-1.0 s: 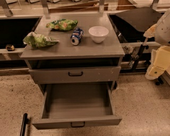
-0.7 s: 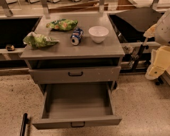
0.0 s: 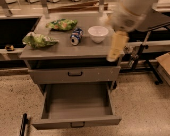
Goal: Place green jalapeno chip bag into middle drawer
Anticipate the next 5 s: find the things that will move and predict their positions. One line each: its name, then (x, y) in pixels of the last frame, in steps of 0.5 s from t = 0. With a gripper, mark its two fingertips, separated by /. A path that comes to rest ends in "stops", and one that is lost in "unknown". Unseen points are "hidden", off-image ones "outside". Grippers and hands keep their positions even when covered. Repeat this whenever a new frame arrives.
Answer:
green jalapeno chip bag: (40, 40) (40, 40) (40, 40) (40, 40) (40, 40) (40, 40) (39, 42) (38, 43) (37, 42) (30, 49) (22, 55)
robot gripper with yellow fingers: (111, 59)/(107, 23) (74, 54)/(72, 20) (62, 56)/(61, 23) (55, 53)/(55, 22) (45, 50)/(46, 25) (41, 53)/(42, 29) (40, 51)/(41, 34) (40, 47)/(40, 39) (40, 45)/(40, 42) (33, 50)/(34, 47) (27, 56)/(27, 52)

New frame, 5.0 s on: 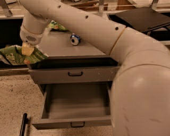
green jalapeno chip bag: (22, 55) (14, 69) (4, 84) (9, 83) (27, 83) (47, 84) (58, 83) (59, 86) (66, 93) (68, 97) (70, 98)
robot gripper with yellow fingers: (27, 56)/(27, 52) (17, 70)/(18, 65) (6, 84)/(7, 79) (11, 83)/(13, 78) (30, 84)/(31, 79) (51, 85)/(52, 80) (61, 84)/(62, 79) (63, 87)/(64, 82) (69, 93)/(70, 89) (71, 97)/(71, 93) (72, 98)/(73, 94)

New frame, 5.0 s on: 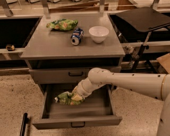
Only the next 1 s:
green jalapeno chip bag: (70, 98) (72, 102) (76, 112)
robot gripper with yellow fingers: (72, 98)/(73, 94) (73, 101)/(74, 94) (74, 105)/(74, 93)

